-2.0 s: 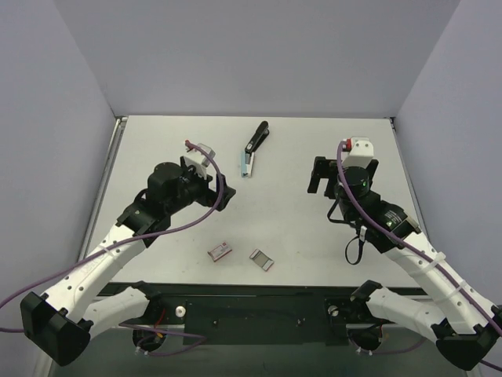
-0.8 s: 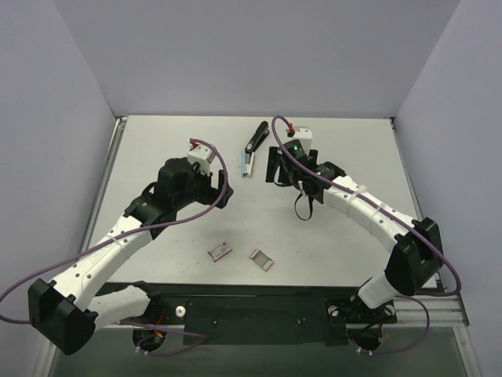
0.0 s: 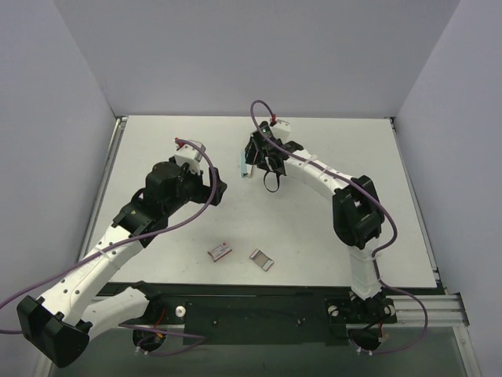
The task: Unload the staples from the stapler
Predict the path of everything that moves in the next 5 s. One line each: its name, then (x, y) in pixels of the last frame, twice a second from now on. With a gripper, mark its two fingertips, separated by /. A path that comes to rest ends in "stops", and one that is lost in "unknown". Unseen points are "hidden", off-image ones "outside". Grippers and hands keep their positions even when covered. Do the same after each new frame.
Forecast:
light blue and white stapler: (247, 164) (247, 164) (247, 164) (247, 164) (247, 164) (247, 164) (249, 166) (267, 176) (272, 188) (262, 207) (252, 214)
robot's left gripper: (201, 178)/(226, 186) (201, 178)/(226, 186) (203, 179)/(227, 187) (204, 180)/(229, 188) (204, 180)/(229, 188) (204, 180)/(229, 188) (204, 180)/(228, 188) (202, 178)/(226, 186) (216, 196)/(236, 198) (231, 204)/(246, 200) (233, 204)/(246, 198)
robot's right gripper: (254, 160)/(270, 166) (256, 154)/(270, 160) (250, 158)/(263, 163) (249, 158)/(259, 162) (249, 160)/(256, 163) (251, 161)/(253, 162) (253, 163)/(254, 163) (275, 172)/(276, 172) (284, 181)/(284, 181) (270, 202)/(270, 202) (256, 208)/(257, 208)

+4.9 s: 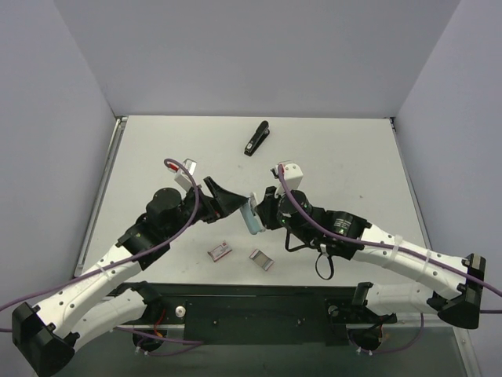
light blue and white stapler: (253, 214) (247, 214) (247, 214) (249, 219) (255, 235) (254, 250) (253, 258) (253, 261) (253, 262) (251, 263) (249, 265)
robot's left gripper: (233, 204)/(246, 198) (235, 203)/(245, 199) (237, 201)/(243, 199) (241, 204)/(247, 204) (256, 218)/(260, 223) (259, 234)/(259, 243) (261, 244)/(259, 254) (259, 247)/(257, 257) stops
robot's right gripper: (257, 208)/(258, 208) (251, 208)/(252, 208) (251, 209)/(252, 208) (262, 208)/(272, 204) (279, 218)/(292, 209) (271, 245)/(276, 235) (263, 250)/(265, 242) (260, 252)/(262, 245) (258, 256)/(260, 249) (257, 256)/(258, 254) (257, 258)/(258, 256)

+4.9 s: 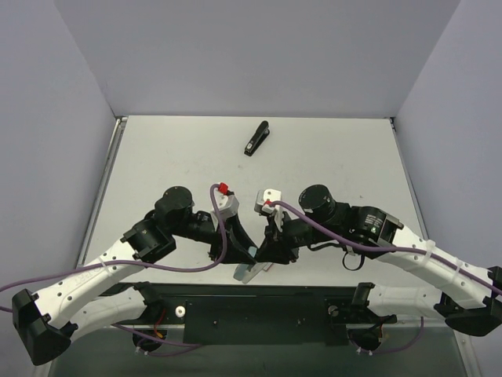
light blue and white stapler: (249, 265) (249, 265) (250, 263) (255, 246) (258, 232) (261, 224) (261, 218) (259, 212) (255, 208) (250, 206) (248, 206)
robot's left gripper: (258, 250)/(256, 260) (258, 249)/(257, 259) (258, 246)/(257, 256) (261, 226)/(264, 235) (261, 210)/(266, 218) (261, 205)/(268, 211) (262, 199)/(269, 204) (259, 190)/(268, 193) (256, 185)/(265, 187) (258, 176)/(267, 178) (259, 175)/(268, 177)
robot's right gripper: (257, 258)/(257, 256) (262, 261)/(262, 259) (267, 265)/(267, 263) (273, 248)/(277, 241) (277, 217)/(277, 217) (275, 208)/(275, 208) (269, 211)/(269, 211) (264, 213)/(264, 213) (257, 212)/(257, 212) (251, 211)/(251, 211) (248, 210)/(248, 210)

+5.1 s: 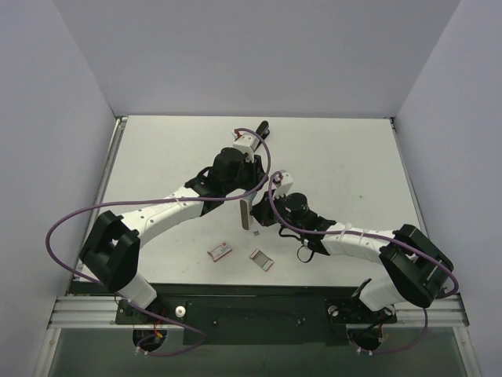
light blue and white stapler: (248, 207) (250, 203) (251, 198) (246, 201) (247, 210) (246, 215) (246, 219) (249, 226) (259, 228) (260, 199) (266, 191)
robot's left gripper: (259, 175)/(268, 177) (260, 172)/(269, 174) (258, 175)/(266, 179) (250, 181)/(258, 185) (254, 190)/(259, 195) (258, 198)/(261, 205) (262, 203)/(262, 212) (267, 213)/(266, 224) (275, 216)/(275, 226) (271, 181)/(278, 187) (269, 174)/(278, 178)
robot's right gripper: (248, 210)/(248, 210) (253, 206)/(253, 206) (265, 204)/(265, 204) (278, 202)/(278, 202) (268, 223)/(268, 223) (255, 225)/(255, 225) (249, 227)/(249, 227) (255, 238)/(255, 238) (272, 235)/(272, 235) (282, 223)/(282, 223) (295, 221)/(295, 221)

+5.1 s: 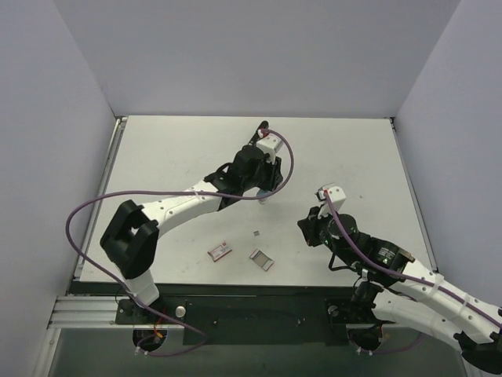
light blue and white stapler: (267, 189) (284, 189) (295, 197) (301, 204) stops
robot's left gripper: (273, 175)/(282, 178) (289, 177)/(297, 181) (298, 186)/(306, 190) (305, 191)/(313, 195) (303, 191)/(315, 198) (301, 175)/(320, 188) (287, 146)/(308, 158) (272, 133)/(292, 143) (259, 129)/(277, 137) (251, 128)/(270, 136) (248, 133)/(267, 140)
robot's right gripper: (298, 222)/(298, 222) (306, 227)/(306, 227) (308, 228)/(308, 228) (310, 231)/(310, 231) (311, 231)/(312, 231) (312, 231)/(315, 231) (308, 228)/(318, 227) (297, 231)/(315, 228) (288, 232)/(306, 228) (281, 230)/(298, 226) (279, 230)/(296, 225)

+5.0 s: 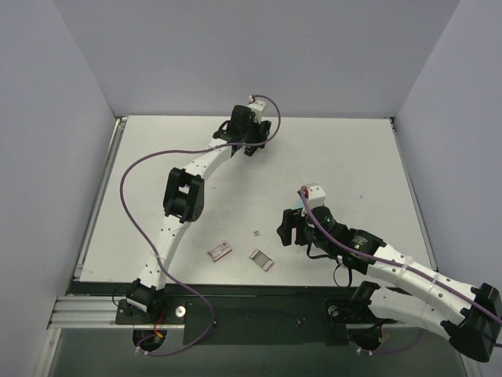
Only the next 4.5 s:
black stapler: (256, 138) (256, 138) (255, 141) (260, 166) (267, 200) (262, 213) stops
robot's left gripper: (249, 132)/(267, 139) (252, 140)/(261, 143) (251, 142)/(257, 145) (257, 163)/(263, 167) (263, 204)/(269, 209) (256, 211)/(262, 216) (255, 213)/(261, 219) (249, 207)/(266, 221) (265, 184)/(283, 200) (264, 192)/(280, 208)
robot's right gripper: (279, 230)/(296, 226) (280, 229)/(292, 226) (281, 231)/(291, 228) (289, 232)/(300, 229) (299, 242)/(309, 238) (298, 244)/(310, 240) stops

